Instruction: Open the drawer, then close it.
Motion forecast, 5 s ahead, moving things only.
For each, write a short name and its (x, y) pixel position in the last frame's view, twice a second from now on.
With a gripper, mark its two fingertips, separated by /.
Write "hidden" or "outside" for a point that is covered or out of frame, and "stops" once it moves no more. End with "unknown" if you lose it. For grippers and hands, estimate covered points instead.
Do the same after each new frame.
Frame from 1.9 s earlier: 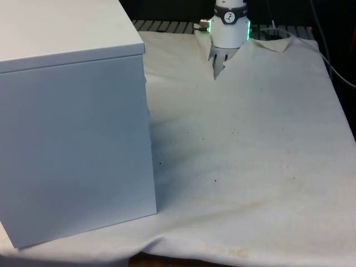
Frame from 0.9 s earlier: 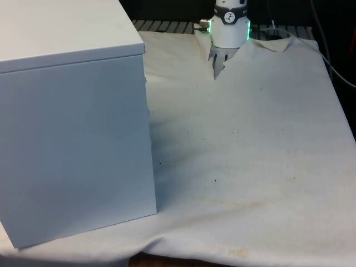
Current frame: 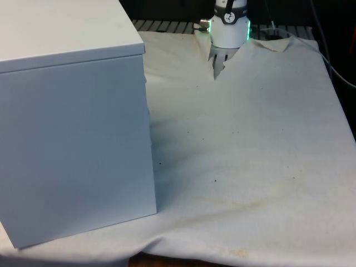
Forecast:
black robot gripper: (185, 0)/(228, 13) (178, 6)/(221, 20) (171, 11)/(214, 27) (164, 16)/(206, 34) (157, 21)/(198, 42) (150, 26)/(190, 49) (144, 30)/(182, 55) (139, 33)/(174, 59) (134, 36)/(165, 62) (132, 39)/(154, 59) (133, 41)/(140, 49)

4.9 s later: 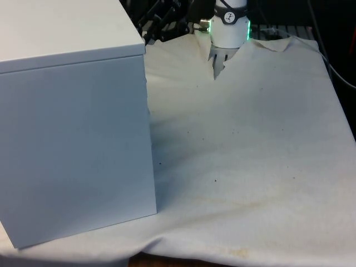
white drawer: hidden hidden (111, 50) (135, 48) (153, 46) (171, 45) (185, 45) (183, 52) (180, 59) (179, 61) (179, 61)
black robot gripper: (133, 41)/(140, 49) (138, 42)/(143, 47) (159, 38)/(163, 44) (182, 34)/(186, 40) (197, 31)/(202, 37) (213, 28)/(218, 33) (226, 27)/(231, 33) (225, 34)/(234, 43) (224, 31)/(240, 52) (230, 28)/(252, 62) (240, 43)/(262, 76)

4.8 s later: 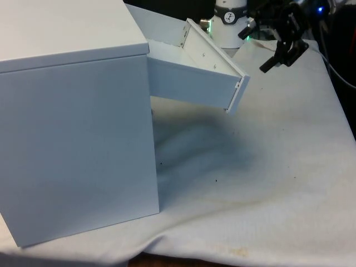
white drawer: (179, 61) (179, 61) (179, 61) (178, 61) (177, 61) (177, 60) (166, 55) (152, 50) (133, 48) (111, 50) hidden
black robot gripper: (240, 37)/(262, 70) (240, 53)/(262, 84) (244, 65)/(256, 83) (244, 70)/(248, 78) (231, 61)/(234, 68) (217, 52)/(220, 58) (205, 41)/(207, 46) (190, 30)/(193, 36) (173, 24)/(175, 30) (152, 24)/(154, 29) (134, 24)/(135, 29)

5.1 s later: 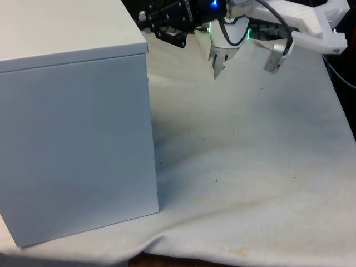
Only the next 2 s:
black robot gripper: (131, 24)/(132, 29) (143, 22)/(145, 26) (166, 12)/(167, 17) (174, 10)/(175, 14) (176, 9)/(177, 14)

